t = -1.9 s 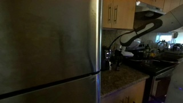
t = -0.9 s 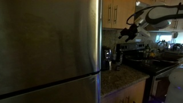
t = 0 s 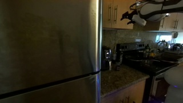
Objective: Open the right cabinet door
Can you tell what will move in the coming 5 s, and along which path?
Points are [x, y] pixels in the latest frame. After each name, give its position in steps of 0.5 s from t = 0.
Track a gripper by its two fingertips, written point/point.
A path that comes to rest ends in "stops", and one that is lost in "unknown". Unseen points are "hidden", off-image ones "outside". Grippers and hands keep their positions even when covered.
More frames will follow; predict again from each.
wooden cabinet door with metal handle: [124, 14] [124, 14] [124, 14] [124, 14] [124, 14] [124, 14] [124, 14] [124, 14] [125, 14] [126, 14] [128, 14]
gripper: [127, 23]/[121, 20] [128, 17]/[122, 13] [125, 15]/[120, 12] [123, 12]/[117, 9] [120, 14]/[114, 12] [117, 12]/[114, 12] [117, 12]/[116, 12] [117, 12]/[117, 12] [120, 12]/[120, 12] [123, 11]/[123, 11] [126, 11]/[126, 11]

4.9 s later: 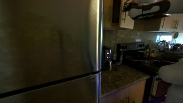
wooden cabinet door with metal handle: [128, 14] [129, 14] [130, 14] [137, 13] [141, 13] [146, 14] [148, 14] [145, 14] stops
gripper: [125, 11]/[125, 11] [126, 11]/[126, 11] [131, 10]/[130, 10] [142, 8]/[142, 8] [149, 7]/[149, 7] [165, 10]/[165, 10] [174, 26]/[169, 27] [157, 41]/[148, 42] [151, 52]/[142, 54] [138, 38]/[131, 40] [128, 18]/[122, 22]

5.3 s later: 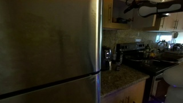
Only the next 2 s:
wooden cabinet door with metal handle: [144, 14] [145, 14] [149, 14] [151, 14] [153, 14]
gripper: [131, 8]/[124, 13] outside/[138, 1] outside [181, 13]/[169, 17] [174, 33]/[162, 34]

